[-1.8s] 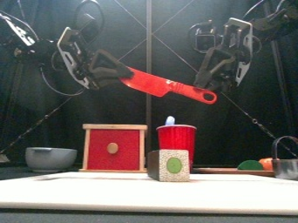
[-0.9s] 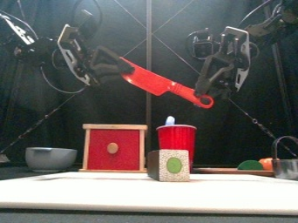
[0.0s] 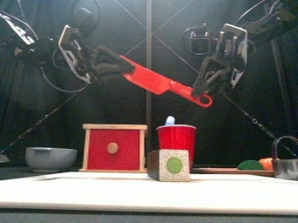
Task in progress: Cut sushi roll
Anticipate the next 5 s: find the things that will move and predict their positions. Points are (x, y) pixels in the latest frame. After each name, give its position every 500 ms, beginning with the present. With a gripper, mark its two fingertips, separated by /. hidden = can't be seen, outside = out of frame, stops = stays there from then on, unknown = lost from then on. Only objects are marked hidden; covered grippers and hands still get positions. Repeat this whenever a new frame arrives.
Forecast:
red plastic knife: (163, 83) (166, 88) (168, 93) (168, 101) (165, 110) (170, 131) (172, 135) (173, 144) (174, 154) (176, 150) (178, 143)
left gripper: (135, 69)/(132, 68) (137, 81)/(134, 80) (139, 93)/(136, 92) (138, 103)/(135, 102) (134, 112)/(132, 110) (139, 135)/(136, 133) (140, 140)/(138, 138) (140, 149)/(138, 147) (141, 158)/(138, 156) (142, 154)/(140, 151) (144, 145)/(141, 142)
right gripper: (193, 95)/(196, 97) (199, 91)/(201, 92) (204, 87)/(207, 87) (207, 92)/(209, 92) (206, 103)/(209, 102) (213, 122)/(215, 121) (215, 125)/(217, 124) (217, 135)/(218, 133) (220, 144)/(220, 142) (223, 142)/(223, 139) (227, 135)/(226, 132)

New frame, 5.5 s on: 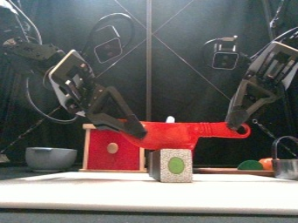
red plastic knife: (180, 135) (178, 134) (178, 134) (178, 135) (179, 136) (181, 138) (181, 147) (184, 136) (188, 125) (191, 134) (195, 148)
toy sushi roll: (171, 165) (171, 165) (171, 165) (171, 165) (171, 165) (171, 165) (171, 165) (173, 165) (174, 166) (176, 166) (177, 166)
left gripper: (146, 135)/(143, 133) (144, 135)/(142, 133) (144, 135)/(142, 133) (144, 136)/(142, 133) (145, 136)/(142, 134) (147, 138)/(144, 135) (146, 149)/(143, 146) (148, 137)/(145, 135) (150, 126)/(147, 124) (151, 136)/(148, 134) (153, 152)/(149, 149)
right gripper: (231, 128)/(230, 125) (229, 124)/(227, 122) (228, 126)/(226, 123) (228, 127)/(226, 124) (229, 130)/(227, 127) (230, 133)/(229, 130) (232, 140)/(230, 137) (237, 130)/(234, 127) (242, 120)/(238, 117) (248, 128)/(243, 125) (253, 141)/(249, 138)

